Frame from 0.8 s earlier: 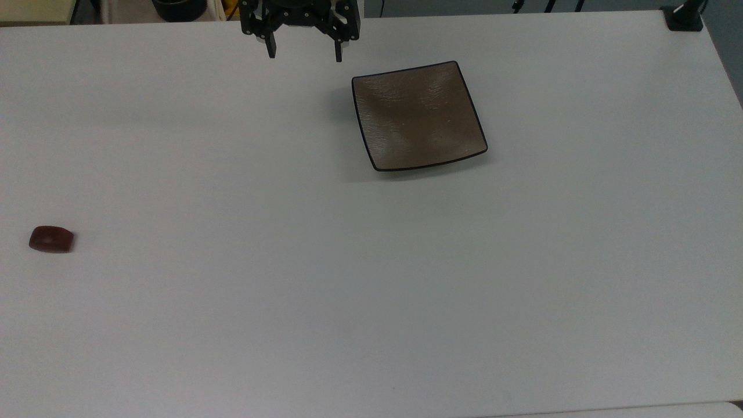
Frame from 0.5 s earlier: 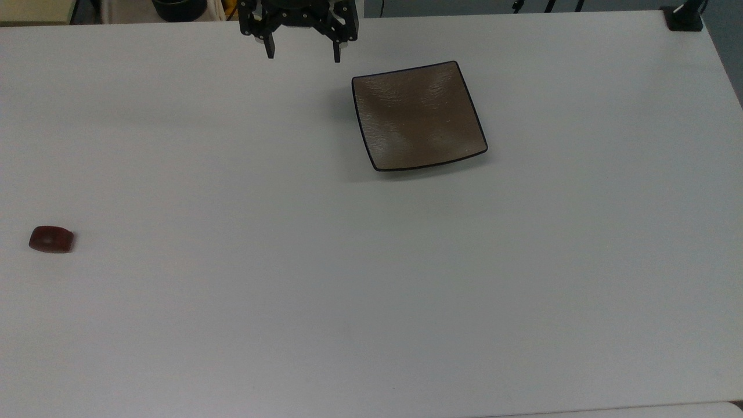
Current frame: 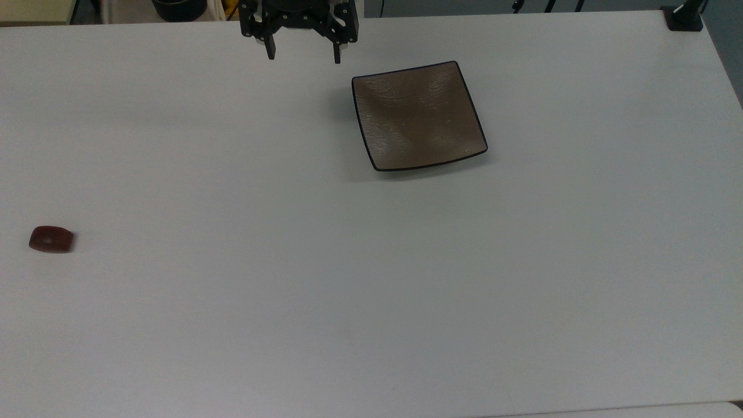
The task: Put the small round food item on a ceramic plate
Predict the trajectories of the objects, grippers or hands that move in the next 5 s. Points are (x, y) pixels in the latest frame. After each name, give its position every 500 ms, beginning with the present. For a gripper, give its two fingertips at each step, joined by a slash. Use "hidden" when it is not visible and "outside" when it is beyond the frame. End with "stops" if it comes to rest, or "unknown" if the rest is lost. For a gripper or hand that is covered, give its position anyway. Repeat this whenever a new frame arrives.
small reddish-brown food item: (51, 239) (51, 239) (51, 239) (51, 239) (51, 239) (51, 239) (49, 236) (62, 230) (90, 223) (210, 175) (323, 133)
gripper: (274, 55)/(335, 59) (261, 60)/(319, 73) (209, 90)/(244, 122) (121, 133)/(132, 173) (58, 185)/(59, 228) (49, 214)/(49, 256) (44, 228)/(45, 254) (31, 239)/(32, 246) (89, 229)/(93, 236) (196, 173)/(204, 178) (324, 132)/(334, 136)

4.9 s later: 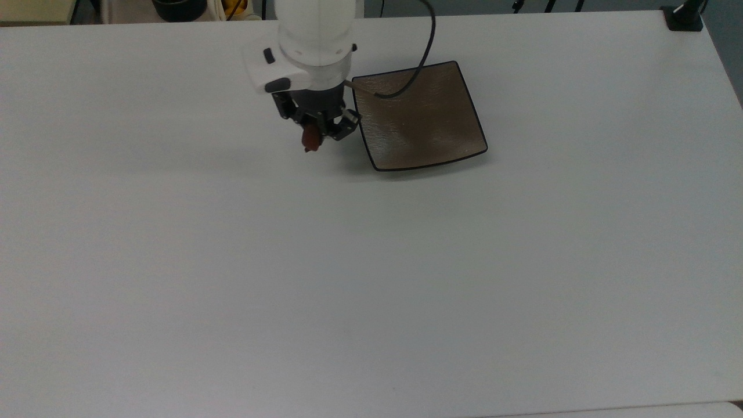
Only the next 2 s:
small reddish-brown food item: (312, 135) (389, 120) (402, 118) stops
gripper: (311, 137)/(320, 141) (384, 121)/(394, 123) (378, 111)/(419, 120) (362, 99)/(412, 105) (316, 41)/(372, 46)

